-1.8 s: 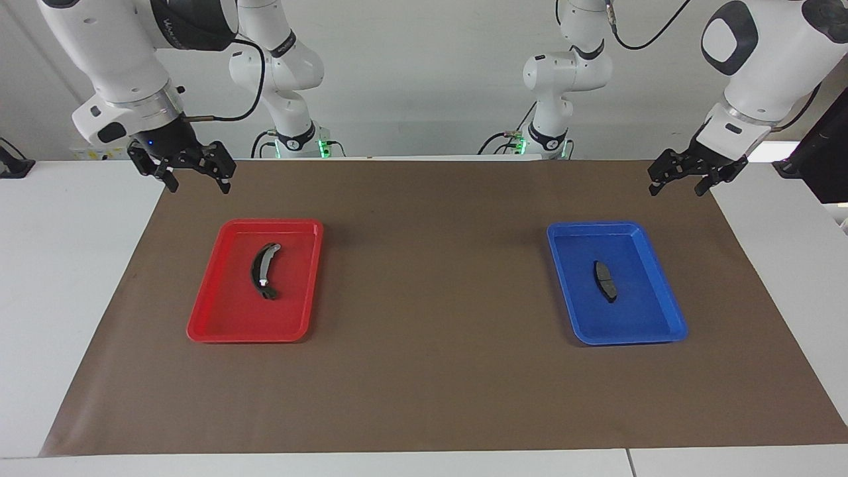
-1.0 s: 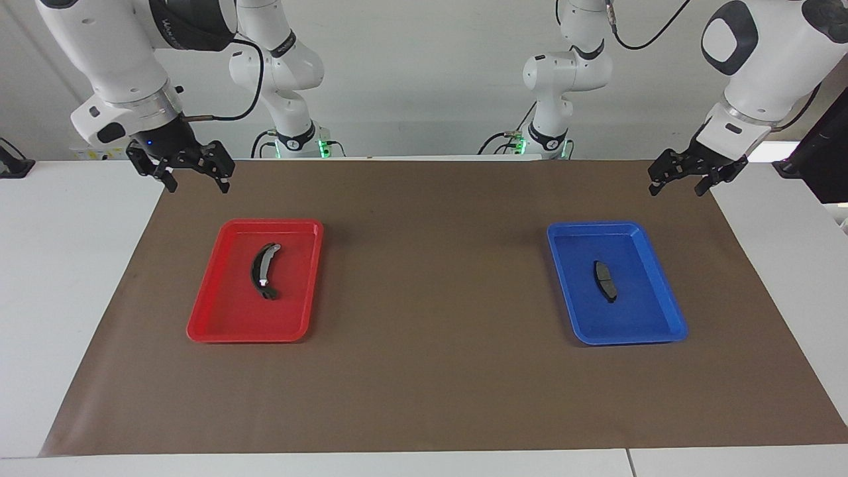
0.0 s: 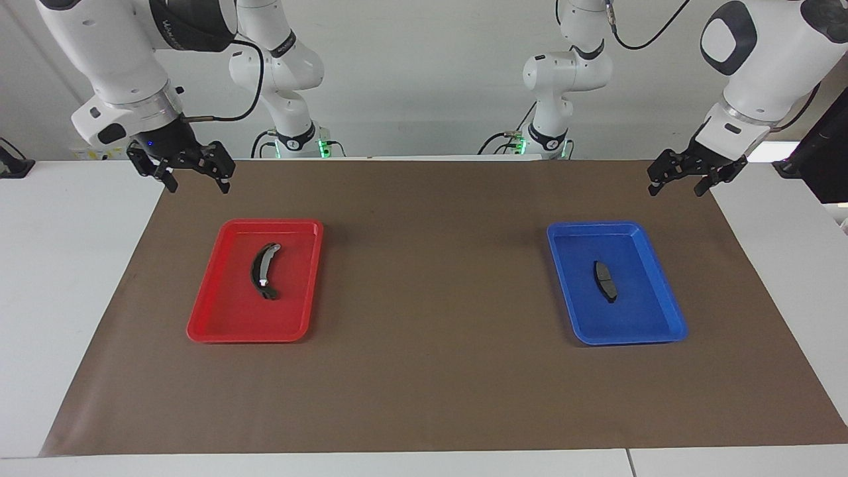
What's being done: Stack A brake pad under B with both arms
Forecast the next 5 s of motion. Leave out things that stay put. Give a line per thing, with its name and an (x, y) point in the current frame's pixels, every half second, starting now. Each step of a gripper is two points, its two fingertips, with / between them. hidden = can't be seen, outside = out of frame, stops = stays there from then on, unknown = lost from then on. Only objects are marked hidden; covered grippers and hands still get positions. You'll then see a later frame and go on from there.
small dark brake pad: (606, 281) (606, 281) (606, 281) (606, 281) (606, 281) (607, 281) (601, 282) (538, 276) (472, 274) (456, 276) (456, 276)
robot's left gripper: (657, 191)/(700, 191) (639, 219)/(681, 219) (605, 254)/(642, 252) (591, 274)/(625, 272) (587, 282)/(620, 280) (599, 278)/(616, 278) (605, 279)/(620, 279) (526, 271)/(542, 271) (458, 271)/(473, 270) (448, 274)/(463, 274) (466, 272)/(501, 269)
robot's right gripper: (174, 188)/(223, 189) (174, 188)/(223, 189) (174, 188)/(223, 189) (174, 188)/(223, 189) (174, 188)/(223, 189) (174, 188)/(223, 189) (174, 188)/(223, 189) (197, 217)/(241, 217) (227, 266)/(266, 265) (238, 273)/(275, 269) (251, 276)/(269, 275)

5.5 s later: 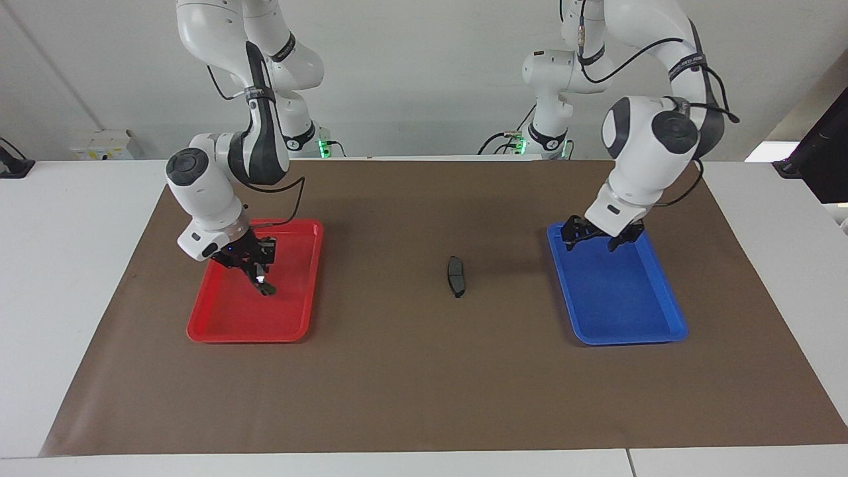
curved grey and black brake shoe: (261, 269) (345, 269) (411, 270) (448, 270) stops
robot's left gripper: (570, 248)/(609, 248) (633, 208)/(675, 208) (666, 180)/(710, 180) stops
robot's right gripper: (249, 273)/(266, 271) (329, 268)/(346, 266) (404, 272)/(421, 271) (433, 270)/(449, 269) (437, 273)/(453, 273) (439, 273)/(455, 272) (439, 275)/(455, 273) (434, 275)/(459, 272) (400, 270)/(438, 269) (291, 260)/(333, 267) (223, 217)/(267, 223)

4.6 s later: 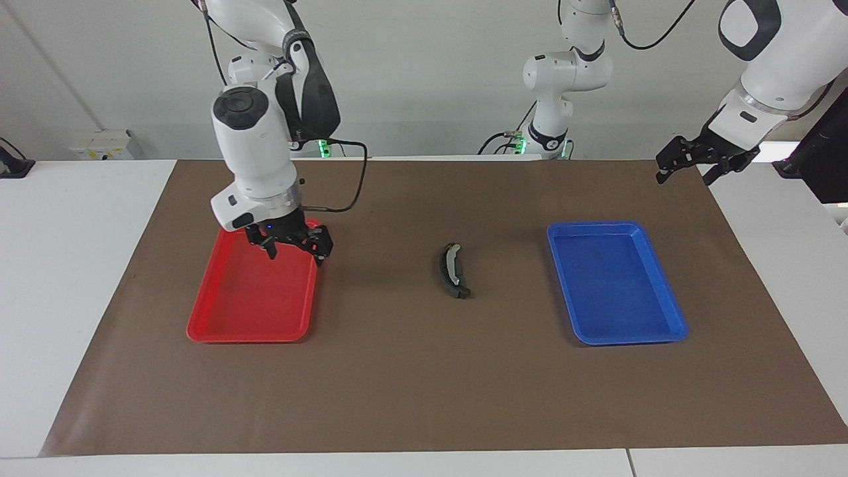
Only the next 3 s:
robot's right gripper: (277, 257)/(320, 264) (215, 213)/(260, 218) (173, 190)/(221, 193) (176, 187)/(225, 189) stops

